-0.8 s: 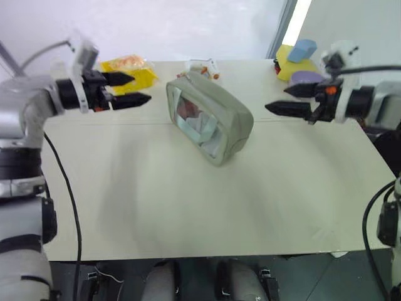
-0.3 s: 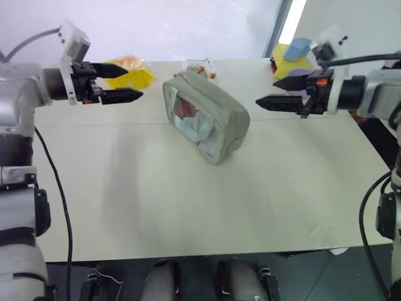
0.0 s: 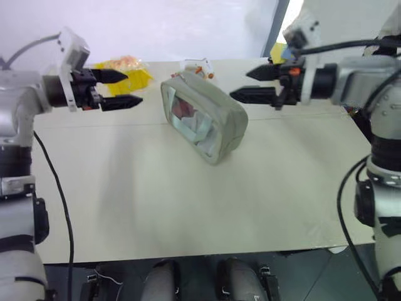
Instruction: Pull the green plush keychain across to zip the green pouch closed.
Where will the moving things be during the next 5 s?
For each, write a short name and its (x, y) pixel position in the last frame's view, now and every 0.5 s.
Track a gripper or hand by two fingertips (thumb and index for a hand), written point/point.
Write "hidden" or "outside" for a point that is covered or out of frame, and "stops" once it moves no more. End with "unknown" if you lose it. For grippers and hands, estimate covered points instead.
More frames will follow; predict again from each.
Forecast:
green zippered pouch: (207, 117) (207, 117) (192, 122) (178, 133) (174, 136) (177, 135) (177, 135) (176, 135) stops
green plush keychain: hidden hidden (126, 107) (118, 128) (114, 136) (118, 132) (119, 132) (117, 130) (133, 103) (152, 99) (159, 105)
left gripper: (128, 77)/(143, 100) (137, 92)/(154, 116) (117, 88)/(138, 113) (105, 89)/(127, 113) (89, 91)/(113, 113) (83, 100)/(105, 118) (98, 120)/(115, 139) (110, 131)/(118, 142) (127, 106)/(129, 109) (130, 95)/(137, 111) (127, 107)/(136, 128)
right gripper: (246, 75)/(229, 94) (193, 94)/(184, 114) (190, 104)/(185, 116) (178, 121)/(177, 132) (196, 119)/(197, 137) (214, 120)/(212, 134) (214, 128)/(209, 136) (213, 129)/(208, 137) (212, 129)/(206, 137) stops
human hand: outside (385, 100)/(377, 107) outside (373, 93)/(365, 100) (370, 92)/(363, 98) (387, 108)/(383, 113) (397, 119)/(392, 124) (374, 113)/(369, 119) (352, 108)/(348, 113) (375, 123)/(369, 127) (390, 133)/(383, 137)

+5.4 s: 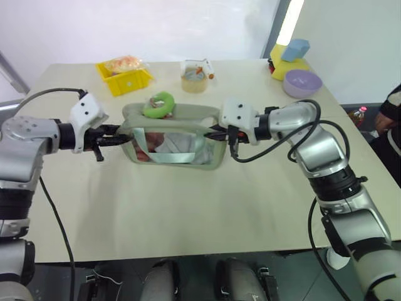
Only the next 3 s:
green plush keychain: (159, 105) (159, 107) (161, 107) (186, 97) (247, 75) (241, 134) (233, 142)
left gripper: (127, 127)/(133, 138) (129, 135)/(132, 138) (129, 137)/(132, 140) (130, 137)/(133, 140) (132, 137)/(135, 139) (135, 136)/(138, 139) (120, 125)/(132, 145)
right gripper: (209, 127)/(203, 135) (194, 106)/(185, 120) (173, 85)/(164, 96) (194, 90)/(190, 94) (256, 72)/(254, 75) (242, 130)/(242, 135) (256, 119)/(244, 133)
human hand: (386, 130)/(380, 136) (363, 118)/(357, 123) (369, 118)/(363, 123) (380, 127)/(373, 132) outside (360, 122)/(352, 126) outside

